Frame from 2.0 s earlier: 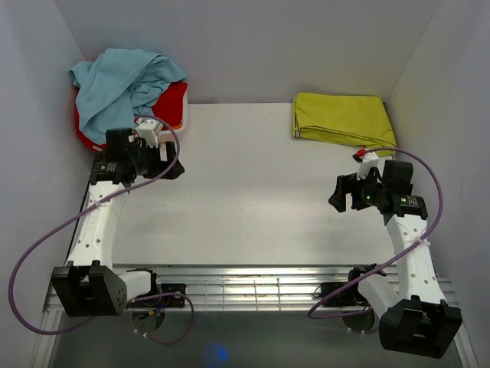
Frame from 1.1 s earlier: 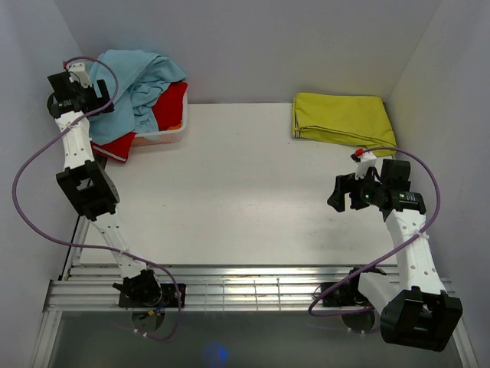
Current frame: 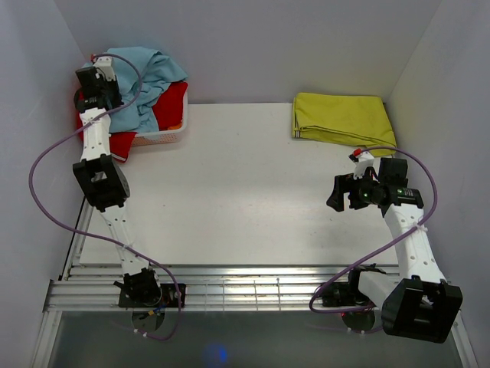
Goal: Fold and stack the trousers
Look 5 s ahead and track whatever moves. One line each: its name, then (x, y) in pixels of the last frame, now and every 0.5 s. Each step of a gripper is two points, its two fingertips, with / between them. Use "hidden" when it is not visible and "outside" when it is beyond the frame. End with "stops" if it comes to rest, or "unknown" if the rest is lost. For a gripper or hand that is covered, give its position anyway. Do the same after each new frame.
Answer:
light blue trousers: (133, 87) (148, 77) (203, 68) (245, 92) (266, 117) (249, 166) (240, 182) (241, 170) (240, 170) (248, 173) (269, 179)
robot's left gripper: (121, 96)/(121, 96) (140, 42)/(141, 42) (154, 10)/(155, 10) (204, 12)/(204, 13) (249, 43)/(249, 44) (237, 108)/(237, 108) (218, 175)/(219, 175) (208, 138)/(225, 142) (180, 184)/(196, 185) (205, 200)/(216, 202) (189, 160)/(189, 160)
robot's right gripper: (328, 202)/(348, 197) (328, 201)/(348, 196) (327, 199)/(347, 193) (322, 183)/(340, 172) (278, 154)/(290, 128) (297, 148)/(297, 148) (292, 194)/(299, 179) (284, 196)/(292, 176) (277, 202)/(289, 188) (277, 195)/(278, 195) (332, 175)/(332, 175)

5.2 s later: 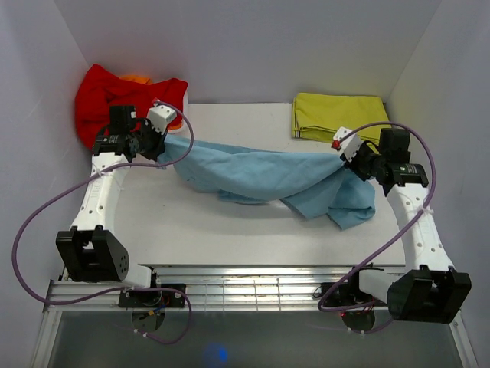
light blue trousers: (276, 181) (261, 194) (271, 187) (281, 180) (282, 180) (272, 182) (257, 184) (253, 185) (252, 184) (250, 186) (243, 195)
robot's left gripper: (163, 149)/(163, 149) (161, 153)/(161, 153) (169, 144)/(183, 151) (218, 189)/(221, 202) (230, 193)/(230, 199) (211, 187)/(211, 187) (162, 159)/(162, 159) (147, 150)/(147, 150) (147, 155)/(147, 155) (136, 154)/(136, 154) (109, 141)/(109, 141)
robot's right gripper: (350, 164)/(350, 163) (342, 203)/(342, 203) (339, 175)/(340, 173) (345, 194)/(351, 185) (350, 198)/(355, 191) (350, 195)/(356, 186) (352, 190)/(361, 177) (341, 209)/(349, 195) (318, 196)/(320, 195) (354, 162)/(355, 162) (370, 192)/(372, 191)

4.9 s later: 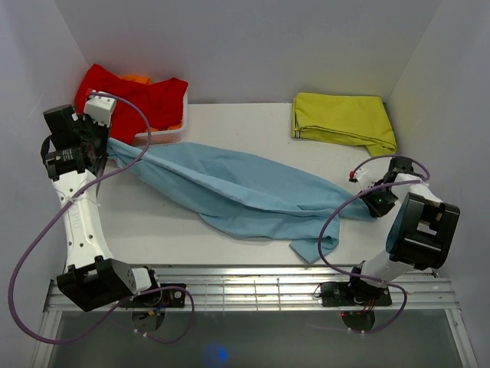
light blue trousers: (243, 194) (242, 197) (242, 197) (242, 197) (247, 193) (244, 189) (237, 187) (236, 168) (241, 164) (247, 177) (247, 187)
robot's left gripper: (103, 138)/(103, 138) (109, 143)/(109, 143) (115, 144)/(115, 144) (113, 143)/(113, 143) (105, 154)/(105, 154) (99, 167)/(99, 167) (109, 154)/(109, 154) (121, 138)/(121, 138) (113, 131)/(113, 131) (136, 236)/(138, 237) (117, 183)/(128, 192)
robot's right gripper: (373, 215)/(375, 213) (360, 206)/(366, 195) (319, 224)/(318, 210) (321, 229)/(320, 226) (355, 192)/(355, 192) (398, 167)/(398, 167) (368, 140)/(368, 140) (341, 120)/(341, 120) (376, 121)/(376, 121) (351, 239)/(351, 229) (358, 190)/(368, 167)

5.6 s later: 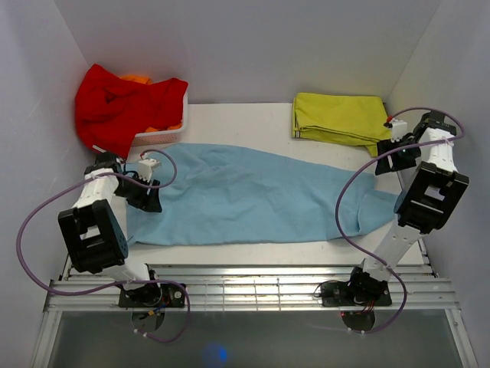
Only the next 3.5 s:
light blue trousers: (247, 199) (244, 200) (239, 202) (235, 204) (237, 202) (240, 199) (244, 197) (247, 195)
robot's left gripper: (151, 205)/(162, 210) (138, 220)/(148, 224) (121, 216)/(132, 221) (119, 213)/(132, 219) (119, 215)/(132, 219) (118, 215)/(131, 220) (118, 216)/(131, 221) (123, 219)/(136, 223)
robot's right gripper: (375, 173)/(390, 171) (376, 199)/(382, 198) (369, 177)/(380, 176) (348, 186)/(354, 187) (357, 173)/(357, 173) (379, 125)/(379, 125) (357, 115)/(368, 111) (365, 157)/(374, 153)

